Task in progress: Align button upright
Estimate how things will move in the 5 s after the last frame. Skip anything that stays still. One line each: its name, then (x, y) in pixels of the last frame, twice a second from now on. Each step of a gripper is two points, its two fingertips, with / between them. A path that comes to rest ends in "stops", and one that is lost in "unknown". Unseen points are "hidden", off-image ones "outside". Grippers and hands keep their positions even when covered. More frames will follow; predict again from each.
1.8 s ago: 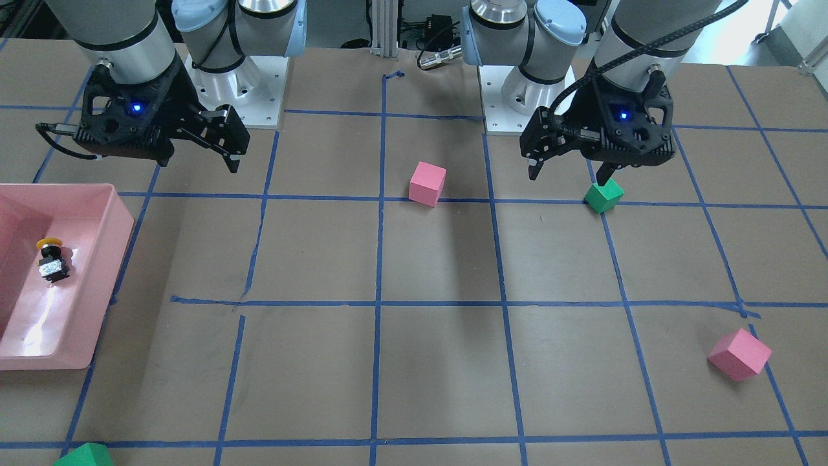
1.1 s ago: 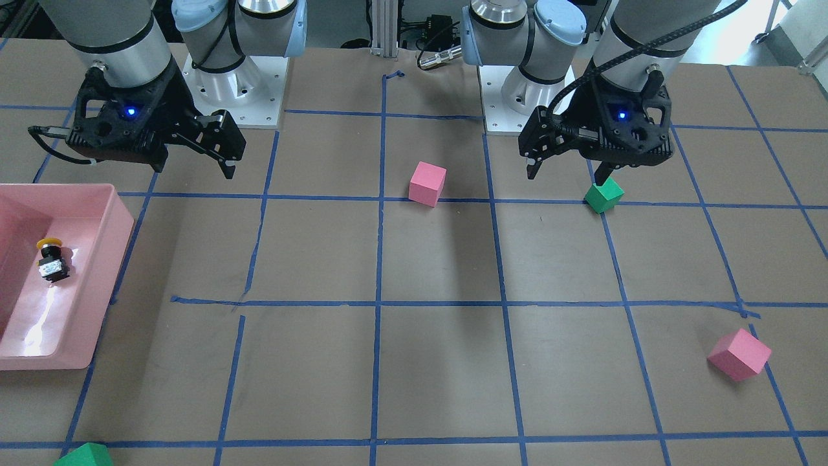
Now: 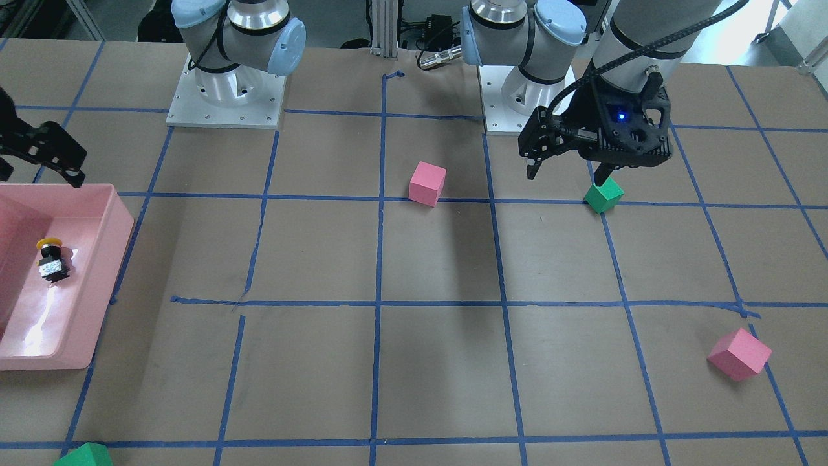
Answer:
robot's right gripper: (79, 184)/(12, 177) (1, 200)/outside (2, 212)/outside (19, 222)/outside (26, 228)/outside (15, 243)/outside (30, 254)/outside (17, 248)/outside (19, 246)/outside (26, 246)/outside (21, 243)/outside

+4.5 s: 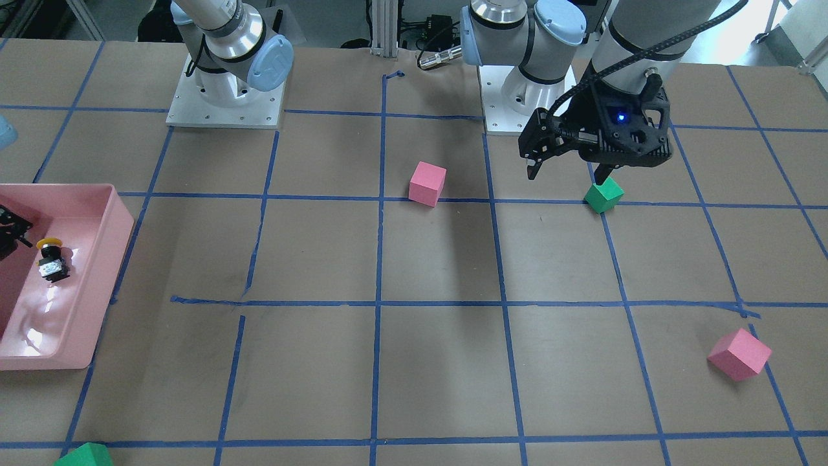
robot's right gripper: (26, 246)/outside (21, 242)/outside (27, 245)/outside (43, 256)/outside (56, 263)/(9, 295) (62, 270)/(15, 302) (63, 273)/(23, 300) (43, 285)/(43, 286) (35, 280)/(35, 280) outside (23, 261)/(4, 273)

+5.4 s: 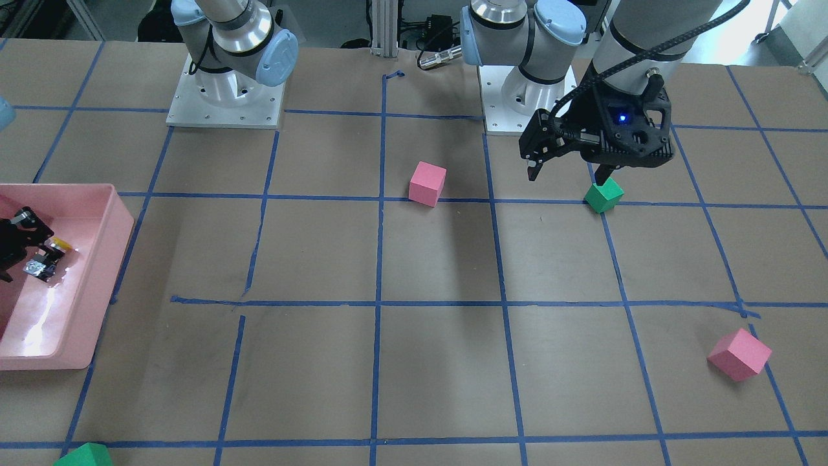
robot's right gripper: (56, 249)/(13, 277) (73, 245)/(26, 276) (85, 244)/(39, 271) (87, 245)/(37, 265) (79, 251)/(26, 259) (75, 258)/(22, 262) (76, 263)/(24, 262) (75, 269)/(24, 265) (77, 278)/(29, 270) (80, 284)/(34, 272) (80, 284)/(35, 272)

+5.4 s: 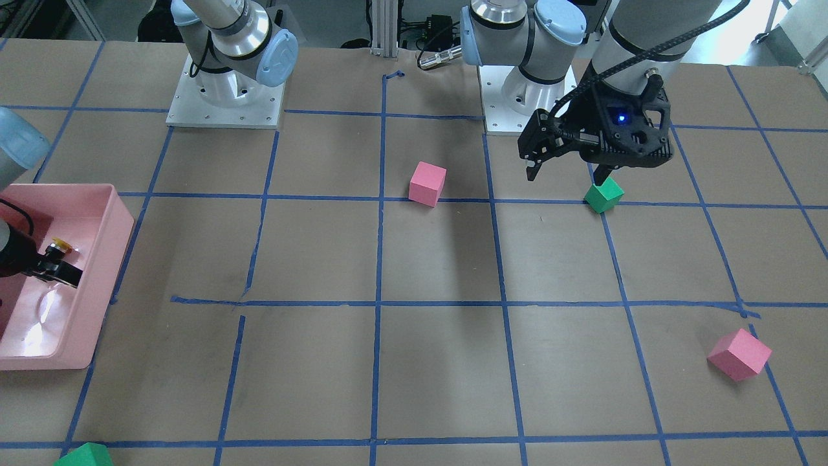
robot's right gripper: (80, 284)/(35, 272) (75, 282)/(27, 272) (67, 278)/(15, 270) (64, 276)/(11, 268) (59, 281)/(6, 273) (56, 285)/(3, 276) (57, 285)/(4, 277) (54, 289)/(1, 280) (46, 295)/outside (51, 289)/outside (57, 277)/(4, 269)

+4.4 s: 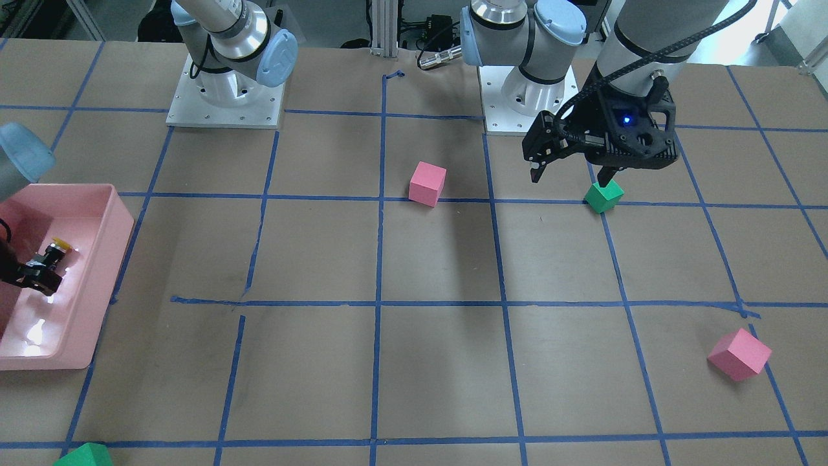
robot's right gripper: (50, 291)/outside (57, 279)/(3, 271) (59, 270)/(5, 263) (67, 262)/(15, 256) (73, 255)/(21, 250) stops

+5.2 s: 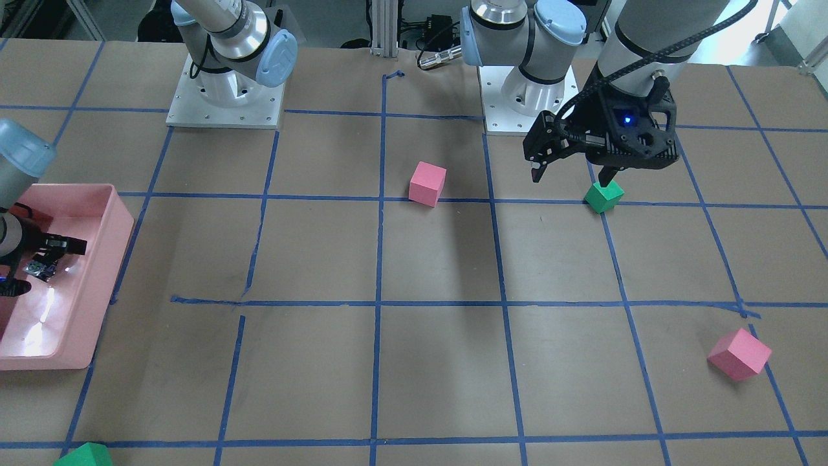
robot's right gripper: (78, 249)/(27, 243) (76, 249)/(37, 244) (65, 250)/(43, 247) (39, 255)/(16, 251) (4, 250)/outside (25, 254)/outside (133, 269)/(105, 271) (235, 284)/(210, 288) (317, 298)/(295, 302) (365, 312)/(344, 317) (389, 318)/(369, 323)

